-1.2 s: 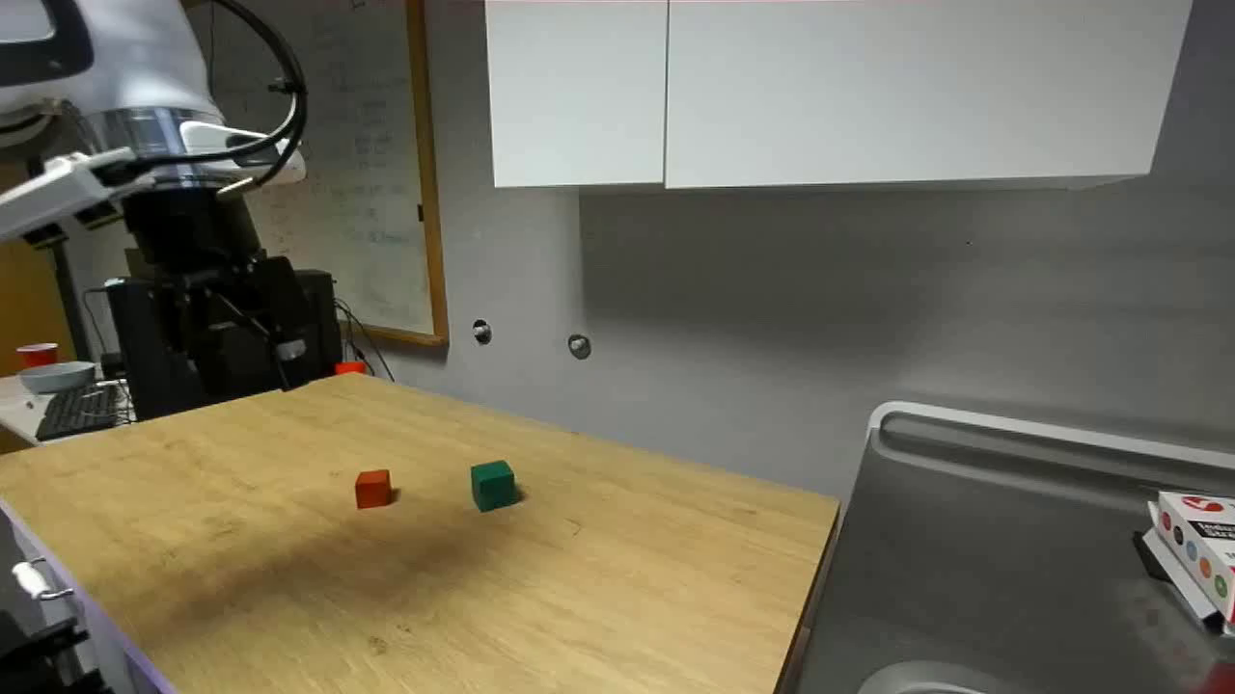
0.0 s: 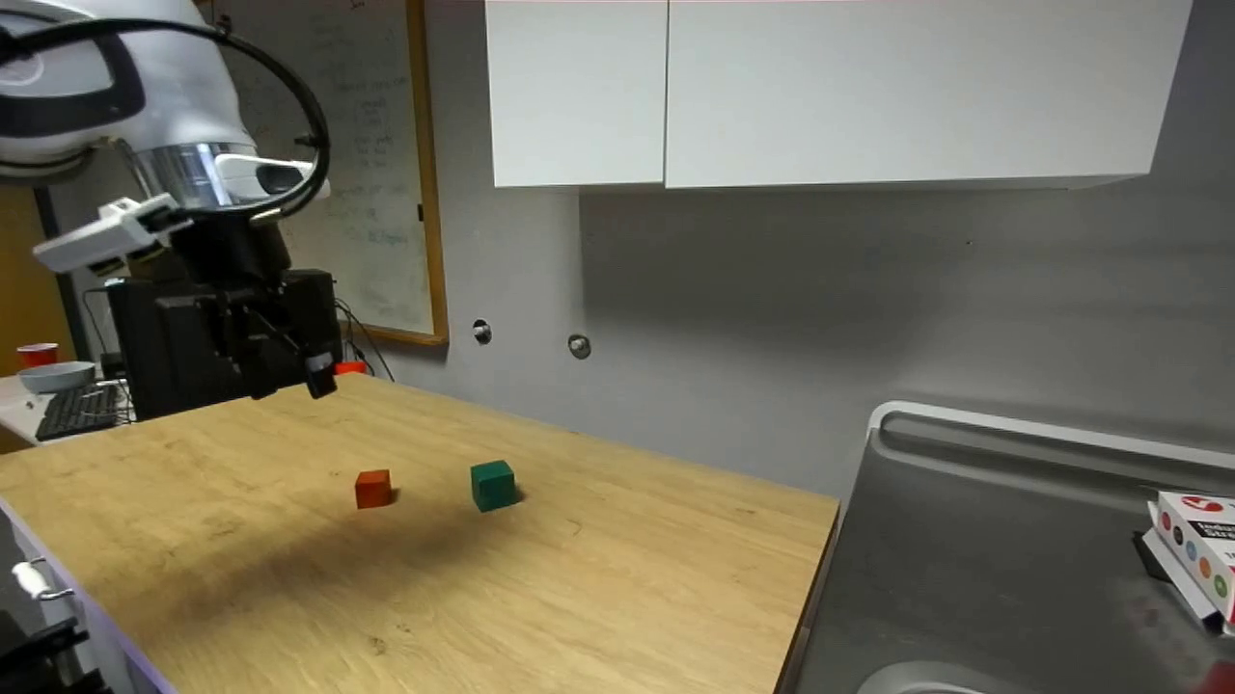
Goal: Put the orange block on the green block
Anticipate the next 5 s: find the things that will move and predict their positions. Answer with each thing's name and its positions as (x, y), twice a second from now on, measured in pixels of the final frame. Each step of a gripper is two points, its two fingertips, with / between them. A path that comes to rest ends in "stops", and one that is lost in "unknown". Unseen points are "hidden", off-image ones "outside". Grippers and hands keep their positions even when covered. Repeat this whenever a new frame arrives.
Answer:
orange block: (372, 490) (372, 490) (372, 490) (372, 490) (371, 490) (368, 486) (363, 479) (357, 471) stops
gripper: (324, 398)/(266, 400) (378, 392)/(336, 389) (405, 422)/(371, 414) (398, 490)/(368, 475) (386, 506)/(367, 496) (374, 502)/(372, 501) (365, 491)/(355, 484) (364, 471)/(340, 455) (350, 464)/(322, 448) (342, 474)/(314, 458) (352, 480)/(322, 466)

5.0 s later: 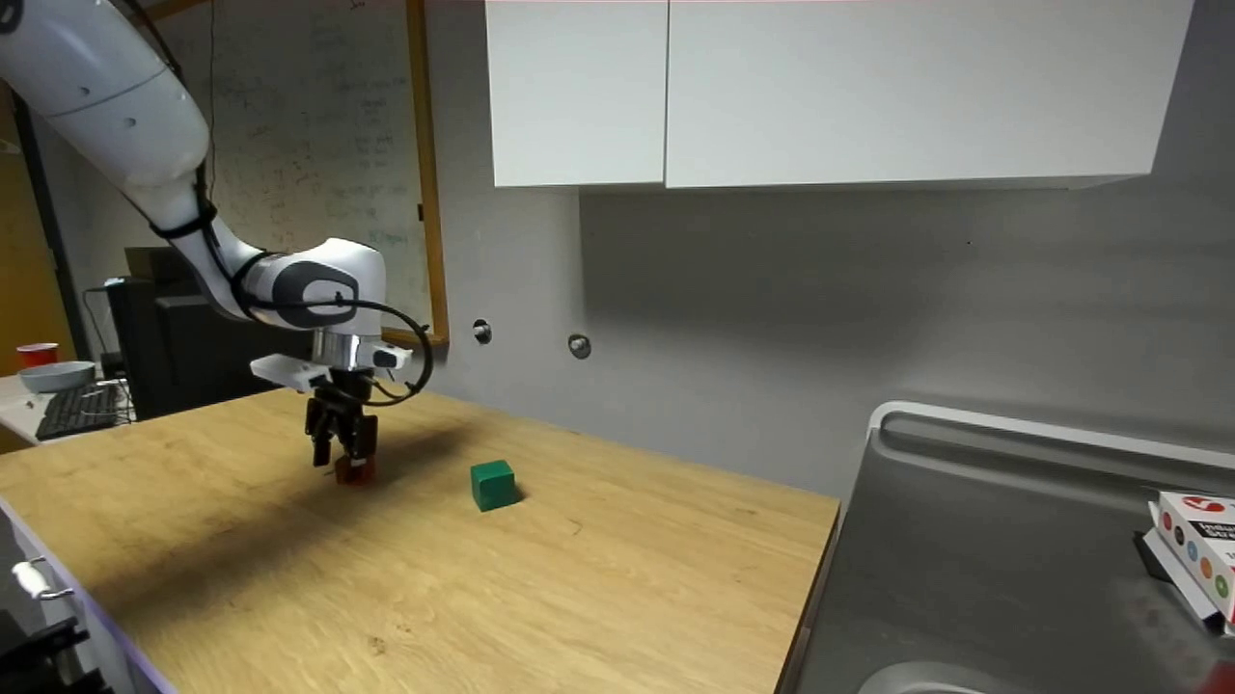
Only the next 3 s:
orange block: (355, 467) (354, 465) (396, 438) (451, 416) (471, 432) (480, 446) (488, 457)
gripper: (352, 480)/(322, 466) (367, 470)/(352, 463) (410, 442)/(395, 436) (467, 421)/(451, 414) (485, 441)/(471, 433) (493, 455)/(479, 446) (504, 467)/(483, 454)

